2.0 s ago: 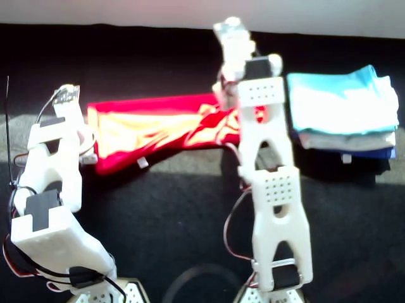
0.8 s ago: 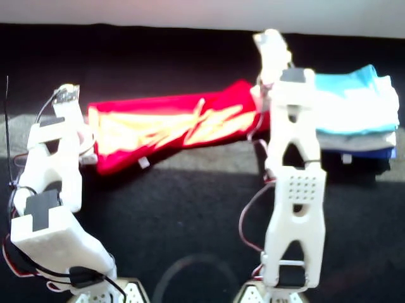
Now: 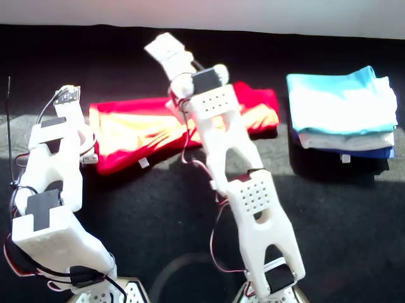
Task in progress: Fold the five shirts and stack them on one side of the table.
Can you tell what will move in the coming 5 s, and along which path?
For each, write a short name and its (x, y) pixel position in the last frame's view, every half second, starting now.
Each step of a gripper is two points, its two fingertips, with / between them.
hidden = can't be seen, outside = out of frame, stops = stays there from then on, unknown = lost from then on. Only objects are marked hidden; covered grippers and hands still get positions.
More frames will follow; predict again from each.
red shirt: (179, 126) (179, 126) (178, 128) (178, 129) (178, 131) (178, 131) (178, 131) (178, 131) (178, 131) (178, 131) (163, 134)
left gripper: (81, 163)/(89, 160) (81, 163)/(89, 160) (81, 163)/(89, 160) (81, 163)/(89, 160) (81, 163)/(89, 160) (81, 163)/(89, 160) (81, 163)/(89, 160) (78, 152)/(88, 146) (78, 143)/(92, 130) (88, 141)/(100, 127) (79, 142)/(84, 137)
right gripper: (181, 119)/(187, 120) (170, 139)/(176, 140) (167, 147)/(173, 148) (157, 156)/(163, 156) (169, 162)/(175, 162) (204, 146)/(210, 147) (240, 130)/(246, 131) (240, 127)/(247, 129) (237, 126)/(244, 128) (242, 124)/(250, 125) (248, 129)/(255, 131)

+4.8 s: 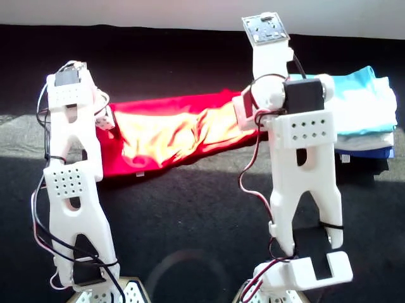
red shirt: (178, 131) (139, 138) (99, 145) (118, 138) (134, 131) (144, 130) (151, 128) (159, 127) (158, 127) (157, 127) (155, 127)
left gripper: (96, 138)/(101, 132) (54, 149)/(59, 144) (13, 160)/(16, 156) (69, 121)/(74, 119) (131, 122)/(136, 122) (158, 116)/(163, 116) (177, 112)/(184, 111) (163, 105)/(173, 101) (131, 112)/(139, 111) (108, 119)/(116, 118) (96, 120)/(104, 119)
right gripper: (247, 123)/(255, 125) (248, 139)/(255, 140) (248, 154)/(256, 156) (251, 188)/(259, 189) (251, 209)/(259, 210) stops

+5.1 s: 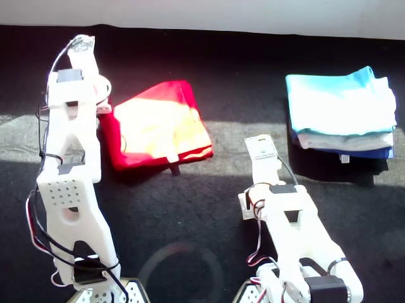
red shirt: (154, 127) (154, 127) (153, 128) (153, 128) (153, 128) (153, 128) (153, 130) (155, 132) (180, 118) (245, 99) (292, 75)
left gripper: (94, 120)/(102, 119) (127, 109)/(137, 107) (108, 132)/(116, 128) (102, 119)/(111, 117) (65, 139)/(74, 135) (38, 174)/(47, 170) (43, 183)/(51, 179) (44, 183)/(52, 180) (43, 180)/(51, 176) (44, 178)/(52, 174) (52, 175)/(61, 172)
right gripper: (251, 210)/(259, 211) (251, 210)/(259, 211) (251, 210)/(259, 211) (252, 172)/(260, 176) (213, 112)/(218, 131) (180, 100)/(185, 129) (179, 115)/(182, 138) (180, 130)/(183, 139) (201, 113)/(204, 119) (247, 100)/(250, 106) (304, 85)/(307, 91)

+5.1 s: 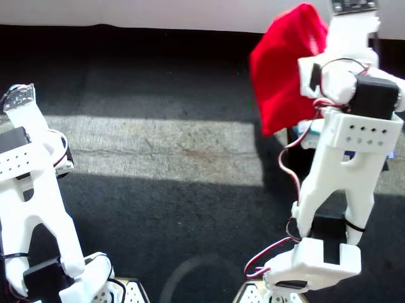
red shirt: (301, 69) (337, 83) (345, 97) (349, 101) (349, 102) (349, 103) (349, 104) (349, 104) (351, 104) (356, 104) (356, 104)
right gripper: (316, 82)/(319, 88) (352, 91)/(356, 96) (371, 106)/(374, 112) (369, 100)/(372, 112) (356, 81)/(359, 104) (335, 109)/(340, 124) (315, 129)/(323, 136) (338, 103)/(344, 110) (360, 96)/(366, 104) (366, 106)/(371, 112) (386, 91)/(390, 97)

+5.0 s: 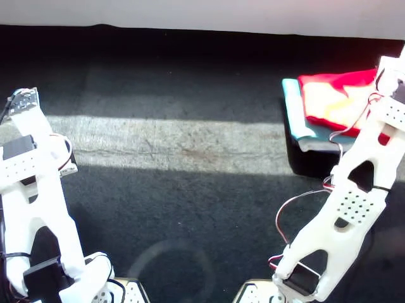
left gripper: (58, 175)/(66, 172) (54, 172)/(63, 169) (74, 173)/(82, 172) (95, 183)/(102, 183) (101, 199)/(109, 198) (105, 216)/(113, 215) (109, 234)/(116, 232) stops
right gripper: (386, 91)/(390, 97) (391, 89)/(396, 94) (361, 52)/(369, 54) (305, 109)/(314, 108) (276, 176)/(285, 176) (265, 205)/(274, 206) (255, 234)/(263, 235) stops

